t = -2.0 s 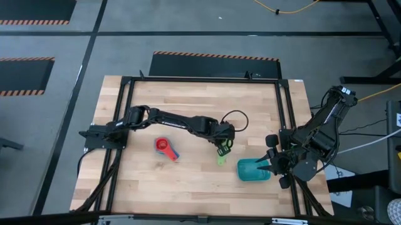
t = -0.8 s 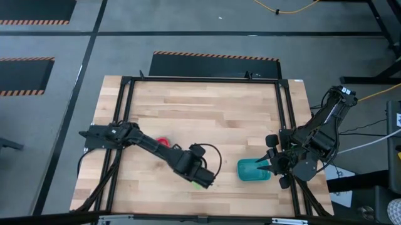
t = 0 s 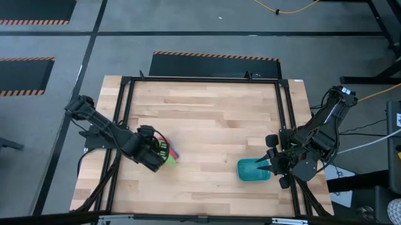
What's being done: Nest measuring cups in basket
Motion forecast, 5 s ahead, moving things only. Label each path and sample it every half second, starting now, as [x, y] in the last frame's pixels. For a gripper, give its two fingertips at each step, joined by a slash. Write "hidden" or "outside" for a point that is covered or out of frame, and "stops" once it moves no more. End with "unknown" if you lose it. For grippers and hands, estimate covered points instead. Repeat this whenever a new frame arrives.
robot's left gripper: [154, 144]/[154, 144] [156, 141]/[156, 141] [157, 142]/[157, 142] [156, 143]/[157, 143] [155, 142]/[158, 143] [153, 143]/[159, 144] [152, 143]/[158, 144] [151, 143]/[161, 146] [152, 145]/[163, 148] [166, 170]/[176, 172] [162, 169]/[171, 169]

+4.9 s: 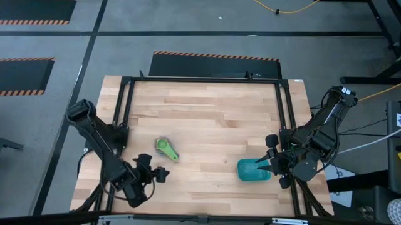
robot's left gripper: [162, 171]/[170, 171] [169, 162]/[176, 162] [171, 156]/[178, 156] [175, 154]/[182, 153] [176, 150]/[183, 150] [176, 149]/[183, 149] [175, 153]/[182, 153] stops
robot's right gripper: [258, 167]/[256, 162] [258, 167]/[256, 162] [257, 168]/[256, 163] [257, 168]/[256, 163] [257, 168]/[256, 163] [257, 168]/[256, 163] [254, 162]/[253, 157] [227, 141]/[227, 136] [200, 143]/[200, 139] [189, 141]/[189, 137] [181, 142]/[181, 138]

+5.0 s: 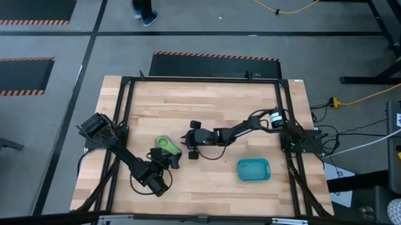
robot's right gripper: [181, 142]/[181, 138] [178, 152]/[178, 148] [178, 159]/[177, 155] [178, 165]/[177, 161] [178, 167]/[177, 162] [181, 173]/[180, 169] [183, 177]/[181, 172] [183, 178]/[181, 173] [191, 171]/[189, 166] [213, 157]/[212, 152] [225, 148]/[225, 144]

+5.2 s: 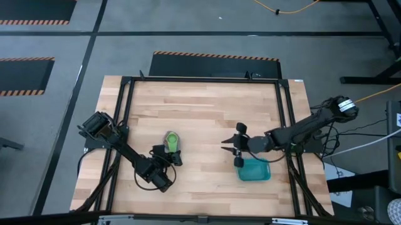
green measuring cup: [172, 145] [175, 146] [178, 146] [184, 149] [194, 156] [206, 161] [216, 159] [219, 154] [223, 160] [243, 175] [249, 177]
red measuring cup: [172, 144] [175, 145] [177, 146] [183, 148] [193, 154] [205, 160] [216, 158] [218, 153] [222, 159] [243, 174] [248, 176]
dark blue measuring cup: [172, 144] [174, 144] [176, 145] [182, 148] [193, 154] [205, 159] [215, 156] [218, 151] [222, 158] [242, 173] [248, 175]
orange measuring cup: [172, 143] [173, 144] [175, 145] [181, 147] [192, 153] [204, 158] [214, 155] [217, 150] [221, 156] [241, 172] [247, 174]
large light blue measuring cup: [171, 143] [172, 144] [173, 145] [179, 147] [190, 153] [203, 157] [213, 153] [215, 148] [219, 155] [240, 170] [246, 173]
robot's left gripper: [178, 151]/[181, 151] [181, 153]/[184, 153] [182, 153]/[184, 153] [187, 157]/[189, 158] [198, 166]/[199, 167] [208, 172]/[209, 173] [218, 169]/[219, 171] [221, 162]/[222, 164] [223, 169]/[224, 170] [244, 187]/[245, 189] [251, 190]/[252, 191]
robot's right gripper: [222, 147]/[222, 143] [216, 146]/[216, 142] [216, 146]/[216, 141] [221, 145]/[221, 140] [231, 141]/[231, 137] [240, 148]/[239, 143] [245, 156]/[244, 153] [243, 158]/[242, 154] [244, 159]/[243, 155] [255, 154]/[254, 150] [263, 147]/[262, 143]

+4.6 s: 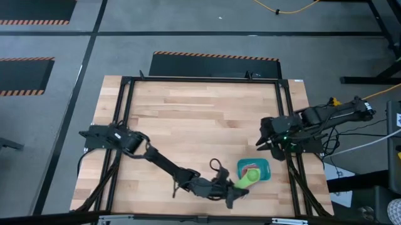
robot's left gripper: [248, 190]/[249, 191] [250, 189]/[252, 190] [249, 185]/[251, 187] [249, 185]/[250, 186] [246, 183]/[247, 184] stops

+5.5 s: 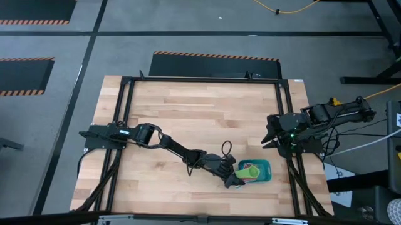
green measuring cup: [248, 173] [252, 177] [255, 181] [257, 184] stops
red measuring cup: [248, 173] [251, 177] [253, 181] stops
dark blue measuring cup: [247, 173] [250, 177] [252, 181] stops
orange measuring cup: [247, 173] [248, 176] [248, 179] stops
robot's left gripper: [244, 181]/[245, 184] [244, 181]/[245, 184] [243, 181]/[245, 186] [245, 181]/[247, 184] [246, 177]/[248, 180] [247, 175]/[248, 177] [248, 171]/[249, 172] [250, 166]/[247, 169] [253, 155]/[251, 163] [231, 144]/[234, 154] [223, 148]/[226, 159]
robot's right gripper: [263, 148]/[262, 144] [263, 148]/[262, 143] [263, 148]/[262, 143] [263, 148]/[262, 143] [263, 148]/[262, 143] [263, 148]/[262, 143] [263, 148]/[262, 143] [263, 148]/[262, 144] [262, 148]/[261, 144] [261, 158]/[259, 154] [263, 185]/[260, 180]

